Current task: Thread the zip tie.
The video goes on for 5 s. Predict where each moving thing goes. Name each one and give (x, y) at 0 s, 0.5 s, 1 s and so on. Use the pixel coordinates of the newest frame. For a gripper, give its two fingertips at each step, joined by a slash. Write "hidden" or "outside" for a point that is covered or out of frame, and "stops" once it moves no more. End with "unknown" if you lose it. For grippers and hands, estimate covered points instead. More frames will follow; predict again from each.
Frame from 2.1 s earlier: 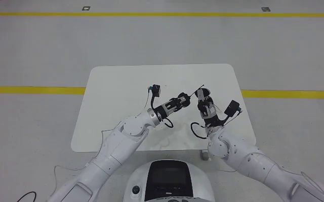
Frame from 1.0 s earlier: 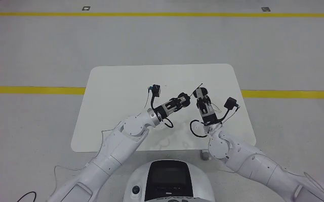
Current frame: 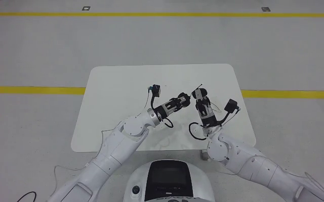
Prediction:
black zip tie: (194, 91) (194, 92) (194, 92) (193, 92) (194, 89) (194, 83) (194, 84) (194, 85) (197, 87) (199, 87) (200, 87)
robot's left gripper: (188, 97)/(189, 97) (189, 97)/(189, 97) (189, 97)/(189, 97) (189, 97)/(189, 97) (188, 96)/(188, 96) (186, 88)/(186, 88) (188, 91)/(188, 91) (187, 90)/(187, 90) (191, 92)/(191, 92) stops
robot's right gripper: (197, 88)/(197, 88) (197, 89)/(197, 89) (196, 89)/(196, 89) (194, 89)/(194, 89) (195, 91)/(197, 90) (201, 104)/(214, 93) (198, 103)/(221, 90) (191, 105)/(220, 90) (188, 106)/(219, 89) (187, 105)/(219, 89) (189, 97)/(205, 89)

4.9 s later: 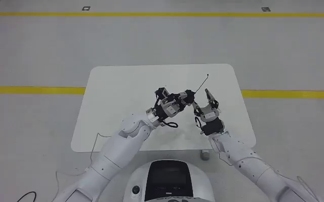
black zip tie: (200, 87) (200, 87) (200, 87) (200, 87) (199, 86) (198, 87) (197, 88) (196, 90) (197, 91) stops
robot's right gripper: (188, 99)/(209, 88) (190, 94)/(196, 91) (191, 94)/(195, 92) (192, 93)/(196, 91) (192, 92)/(196, 91) (194, 92)/(195, 91) (194, 92)/(195, 92) (193, 94)/(194, 94) (194, 95)/(195, 95) (200, 95)/(200, 95) (204, 94)/(204, 94)

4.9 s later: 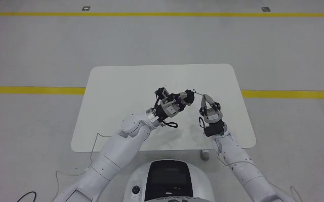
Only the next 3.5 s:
black zip tie: (197, 93) (199, 93) (200, 93) (194, 93) (193, 93) (194, 98) (193, 101) (191, 99)
robot's left gripper: (193, 93)/(193, 93) (193, 93)/(193, 93) (193, 93)/(193, 93) (193, 93)/(193, 93) (193, 93)/(193, 93) (196, 100)/(196, 100) (193, 100)/(193, 100) (191, 98)/(191, 98)
robot's right gripper: (203, 94)/(204, 94) (207, 94)/(207, 94) (209, 94)/(210, 94) (212, 93)/(213, 93) (213, 93)/(217, 91) (210, 99)/(234, 88) (209, 98)/(232, 89) (208, 99)/(231, 90)

